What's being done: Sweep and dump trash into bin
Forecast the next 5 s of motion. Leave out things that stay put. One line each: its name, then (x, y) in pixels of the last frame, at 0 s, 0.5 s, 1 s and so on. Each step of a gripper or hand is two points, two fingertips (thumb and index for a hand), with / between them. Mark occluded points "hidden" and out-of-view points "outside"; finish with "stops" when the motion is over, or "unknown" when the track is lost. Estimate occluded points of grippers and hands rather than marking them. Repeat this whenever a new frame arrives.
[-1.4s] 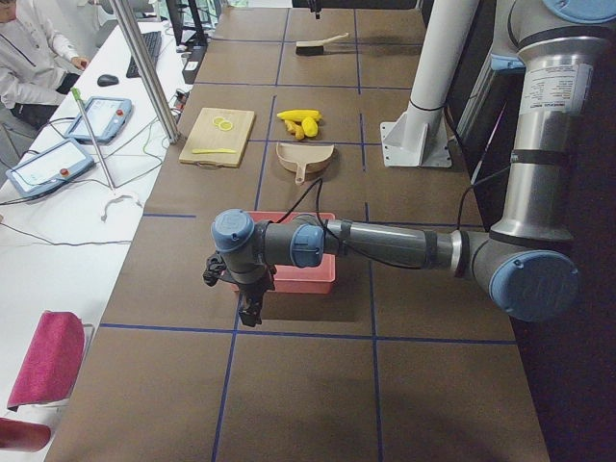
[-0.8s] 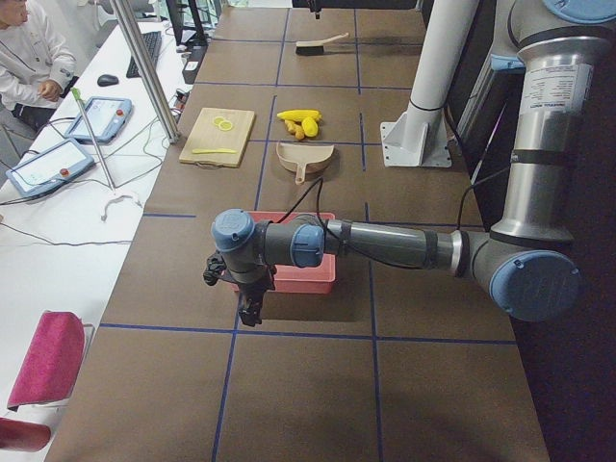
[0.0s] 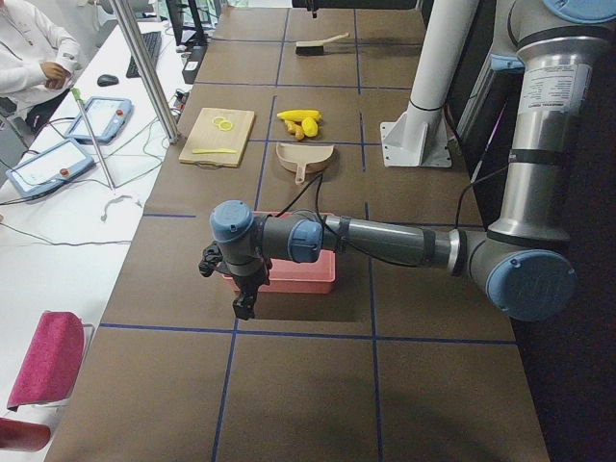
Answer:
left gripper: (241, 319)/(247, 314) (236, 314)/(242, 310) (231, 310)/(237, 306) (225, 305)/(232, 302) (223, 302)/(230, 298) (228, 257)/(234, 254) (234, 203)/(240, 201) (244, 166)/(249, 165) (258, 165)/(264, 164) (273, 164)/(279, 163) (285, 164)/(291, 163)
right gripper: (315, 17)/(315, 14) (320, 26)/(320, 23) (326, 35)/(326, 31) (332, 44)/(332, 39) (333, 47)/(333, 41) stops
human hand on the left: (64, 70)/(69, 77) (50, 68)/(57, 74) (37, 66)/(45, 72) (24, 64)/(33, 69) (25, 64)/(33, 70) (29, 64)/(38, 70) (35, 64)/(43, 70) stops
human hand on the right: (52, 79)/(46, 86) (42, 72)/(37, 81) (32, 66)/(27, 76) (22, 59)/(18, 71) (22, 60)/(18, 70) (18, 51)/(14, 62) (12, 41)/(8, 52) (9, 35)/(4, 45) outside outside outside

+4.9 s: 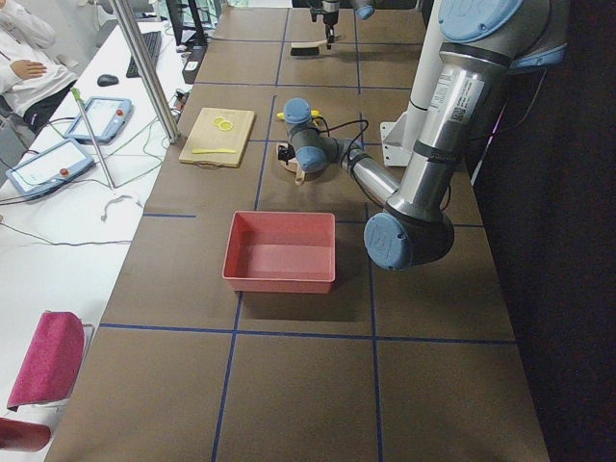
hand brush with black bristles: (312, 46) (312, 46) (312, 46) (312, 46) (312, 46) (311, 46) (310, 46) (308, 49) (308, 54) (313, 70) (317, 85)
left gripper: (284, 163)/(290, 162) (287, 168)/(294, 167) (290, 173)/(299, 172) (293, 178)/(303, 178) (294, 175)/(302, 175) (292, 172)/(300, 172) (293, 169)/(300, 169) (297, 168)/(305, 168) stops
right gripper: (329, 48)/(329, 43) (329, 48)/(329, 43) (329, 48)/(329, 43) (329, 48)/(329, 43) (329, 48)/(329, 43) (329, 48)/(329, 43) (328, 49)/(328, 44) (326, 52)/(326, 47) (326, 57)/(326, 52) (331, 72)/(331, 67) (336, 87)/(336, 82)

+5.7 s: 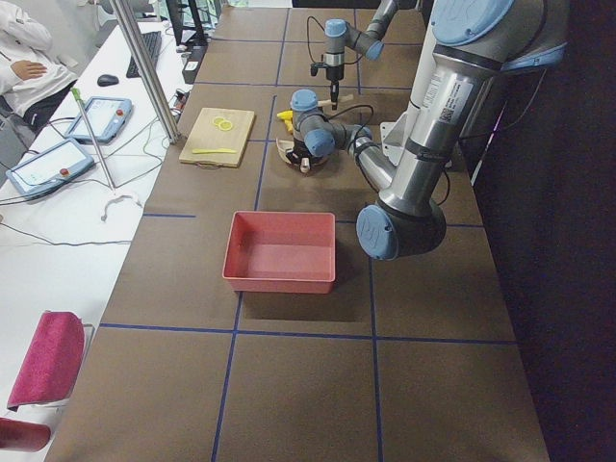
hand brush with black bristles: (317, 105) (315, 116) (316, 124) hidden hidden hidden hidden hidden hidden (303, 98) (303, 98)
yellow toy corn cob: (299, 115) (296, 124) (293, 132) (291, 137) stops
tan toy ginger root: (294, 129) (283, 135) stops
right gripper: (334, 109)/(334, 103) (334, 117)/(334, 111) (335, 122)/(335, 116) (339, 126)/(339, 120) (343, 129)/(343, 123) (344, 127)/(344, 121) (346, 125)/(346, 119) (342, 120)/(342, 114) (335, 112)/(335, 106) (328, 104)/(328, 99) (325, 100)/(325, 95)

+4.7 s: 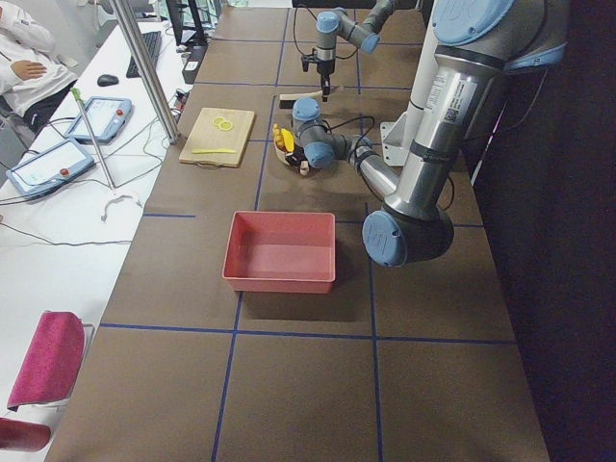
beige dustpan: (302, 153) (302, 151) (298, 149) (289, 152) (277, 162) (258, 179) (248, 202) (250, 232) (255, 245) (257, 254) (256, 256)
yellow toy corn cob: (289, 141) (288, 138) (283, 136) (274, 138) (262, 145) (243, 162) (233, 183) (236, 210) (253, 221) (270, 233) (274, 238)
tan toy ginger root: (278, 137) (279, 135) (273, 132) (262, 132) (248, 137) (227, 152) (216, 171) (219, 194) (242, 207) (270, 216) (275, 219)
yellow toy potato: hidden hidden hidden (299, 151) (287, 162) (271, 182) (262, 205) (264, 232) (276, 244) (285, 253) hidden
left gripper: (299, 168)/(308, 168) (299, 168)/(307, 168) (293, 170)/(302, 170) (282, 178)/(291, 178) (268, 192)/(276, 192) (251, 216)/(260, 216) (242, 243)/(252, 243) (244, 274)/(254, 274) (247, 285)/(257, 286) (246, 292)/(255, 294) (241, 293)/(251, 295)
right gripper: (325, 101)/(325, 95) (325, 100)/(325, 94) (324, 99)/(324, 93) (323, 99)/(323, 93) (323, 99)/(323, 93) (320, 94)/(321, 88) stops

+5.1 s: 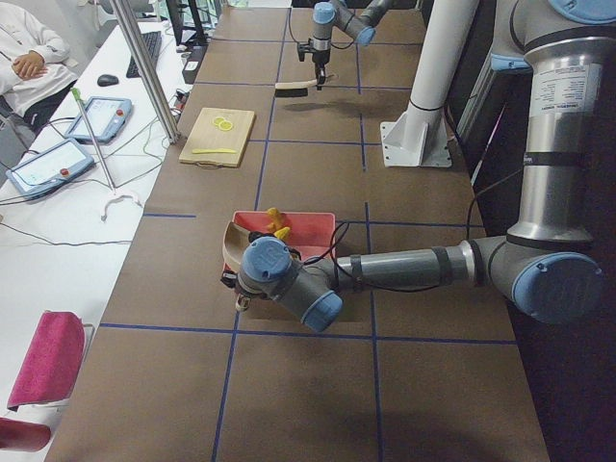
beige dustpan: (255, 256) (253, 254) (253, 254) (254, 254) (260, 256) (266, 258) (254, 226) (254, 191) (278, 148) (300, 146) (311, 152)
tan toy ginger root: (275, 219) (275, 219) (275, 227) (276, 234) (278, 232) (280, 229) (288, 234) (294, 237) stops
yellow toy potato: hidden hidden hidden (289, 252) (305, 247) (321, 243) stops
left gripper: (240, 293)/(249, 295) (241, 287)/(252, 289) (239, 282)/(251, 285) (238, 277)/(250, 282) (239, 274)/(252, 280) (241, 271)/(254, 279) (240, 247)/(254, 250) (248, 214)/(261, 214) (275, 165)/(286, 165) (297, 160)/(307, 160) (307, 164)/(317, 164)

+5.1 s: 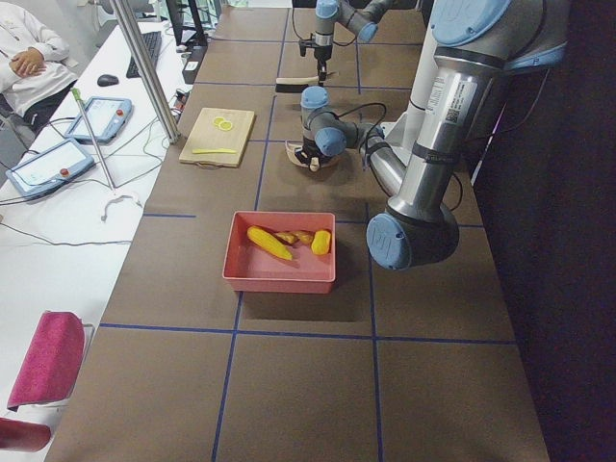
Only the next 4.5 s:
hand brush with black bristles: (299, 84) (299, 84) (299, 84) (299, 84) (299, 84) (299, 84) (299, 77) (299, 68) (301, 58) (311, 46)
left gripper: (309, 166)/(320, 166) (307, 168)/(320, 168) (294, 163)/(305, 162) (274, 183)/(281, 181) (252, 230)/(259, 229) (230, 278)/(238, 277) (232, 312)/(241, 311) (244, 340)/(252, 340) (256, 362)/(264, 362) (264, 363)/(272, 363)
right gripper: (321, 87)/(321, 81) (321, 87)/(321, 81) (321, 87)/(321, 81) (321, 87)/(321, 81) (321, 87)/(321, 81) (321, 87)/(321, 81) (320, 80)/(320, 74) (320, 70)/(320, 64) (321, 60)/(321, 54) (329, 48)/(329, 42)

